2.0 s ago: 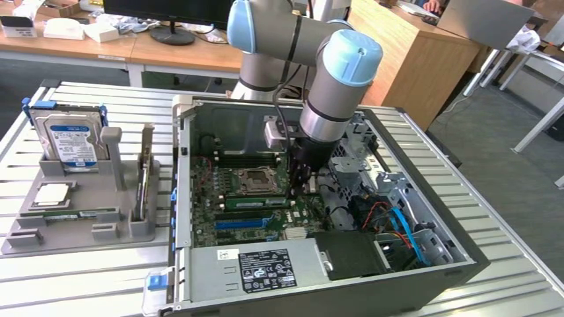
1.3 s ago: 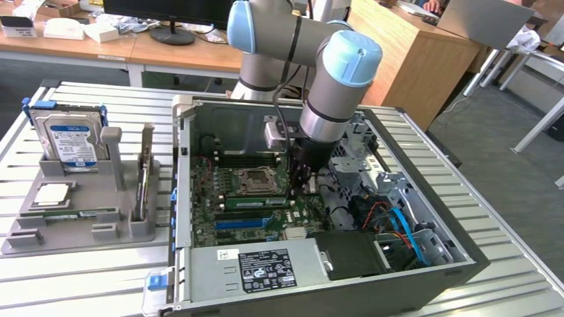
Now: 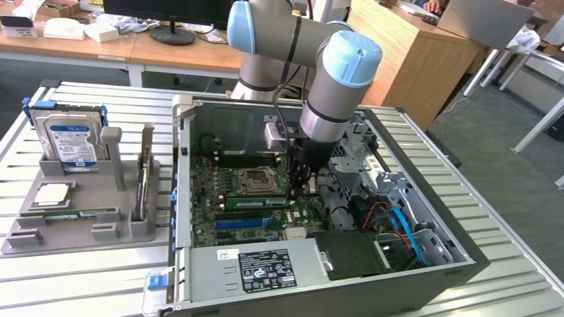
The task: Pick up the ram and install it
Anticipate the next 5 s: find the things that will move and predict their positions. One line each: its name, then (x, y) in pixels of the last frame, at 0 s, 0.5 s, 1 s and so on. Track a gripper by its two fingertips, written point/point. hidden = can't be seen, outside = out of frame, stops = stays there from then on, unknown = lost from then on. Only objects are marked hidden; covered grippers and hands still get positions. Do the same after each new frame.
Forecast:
gripper: (290, 200)/(290, 200) (290, 200)/(290, 200) (290, 198)/(290, 198) (291, 195)/(291, 195) (292, 193)/(292, 193) (293, 191)/(293, 191) (293, 191)/(293, 191) (290, 191)/(290, 191) (284, 191)/(284, 191) (278, 191)/(278, 192) (273, 192)/(273, 192)

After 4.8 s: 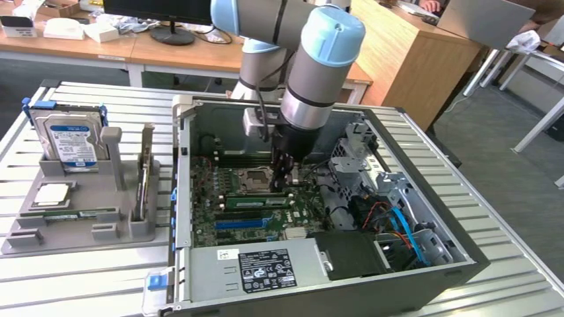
gripper: (275, 192)/(275, 192) (269, 192)/(269, 192) (264, 192)/(264, 192) (258, 192)/(258, 192) (254, 192)/(254, 192) (250, 192)/(250, 192) stops

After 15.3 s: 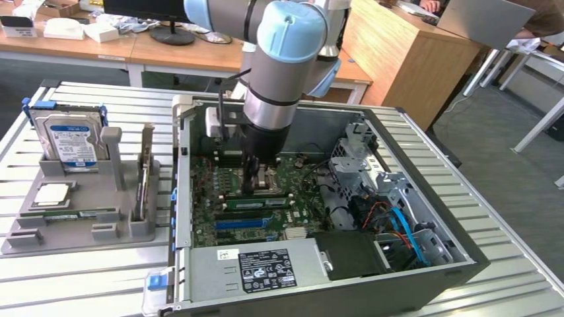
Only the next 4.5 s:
gripper: (246, 194)/(246, 194) (247, 191)/(247, 191) (248, 187)/(248, 187) (248, 184)/(248, 184) (249, 179)/(249, 179) (250, 174)/(250, 174) (251, 170)/(251, 170) (252, 166)/(252, 166) (253, 162)/(253, 162) (254, 159)/(254, 159)

